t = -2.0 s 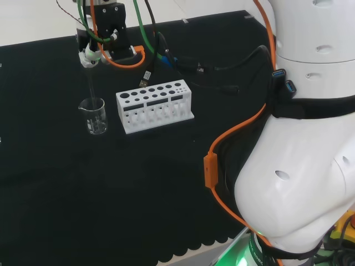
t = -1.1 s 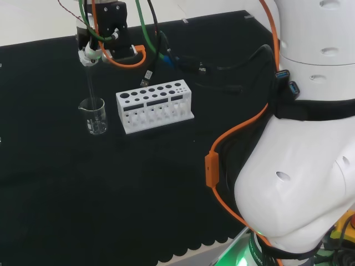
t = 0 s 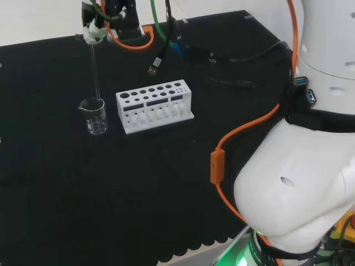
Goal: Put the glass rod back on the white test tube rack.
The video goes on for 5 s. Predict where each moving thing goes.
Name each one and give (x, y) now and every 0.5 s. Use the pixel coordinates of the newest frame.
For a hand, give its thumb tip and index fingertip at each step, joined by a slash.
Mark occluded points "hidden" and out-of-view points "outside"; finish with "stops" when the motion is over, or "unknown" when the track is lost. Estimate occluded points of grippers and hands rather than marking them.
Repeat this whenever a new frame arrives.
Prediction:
clear glass rod: (94, 64) (105, 52) (115, 48) (129, 44) (140, 43) (145, 44) (145, 47) (145, 52) (147, 53) (147, 54) (145, 56)
black and white robot hand: (93, 40)/(88, 36) (103, 28)/(99, 23) (113, 24)/(109, 19) (128, 20)/(124, 16) (140, 20)/(136, 15) (145, 20)/(141, 16) (146, 24)/(142, 20) (146, 29)/(143, 24) (147, 31)/(144, 26) (147, 32)/(144, 27) (145, 34)/(141, 29)

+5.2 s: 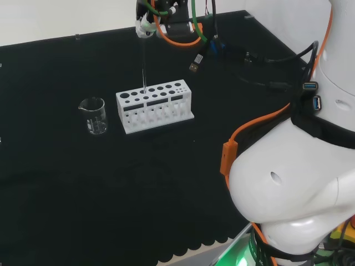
clear glass rod: (144, 57) (142, 58) (144, 59) (146, 59) (146, 61) (144, 62) (143, 64) (143, 69) (143, 73) (141, 79) (141, 83)
black and white robot hand: (144, 34)/(140, 29) (142, 37)/(139, 32) (144, 37)/(141, 32) (146, 37)/(142, 32) (146, 39)/(143, 34) (144, 39)/(140, 34) (143, 41)/(139, 36) (142, 45)/(138, 40) (141, 49)/(138, 44) (137, 55)/(133, 50) (136, 59)/(132, 54)

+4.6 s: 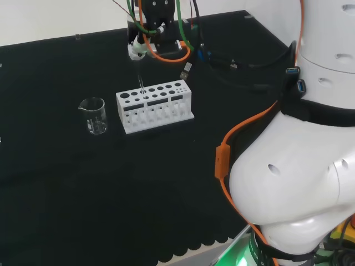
black and white robot hand: (136, 57)/(133, 52) (136, 60)/(132, 55) (137, 62)/(134, 57) (140, 62)/(136, 57) (140, 62)/(136, 57) (140, 61)/(136, 56) (140, 60)/(137, 55) (142, 61)/(138, 54) (143, 63)/(138, 51) (143, 64)/(138, 44) (144, 63)/(141, 41)

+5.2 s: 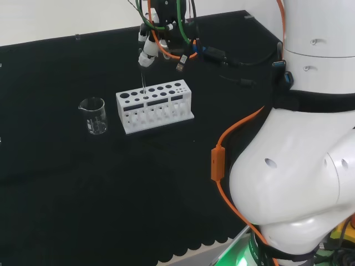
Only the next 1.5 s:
black and white robot hand: (145, 63)/(142, 40) (146, 61)/(143, 38) (148, 55)/(145, 33) (150, 54)/(146, 32)

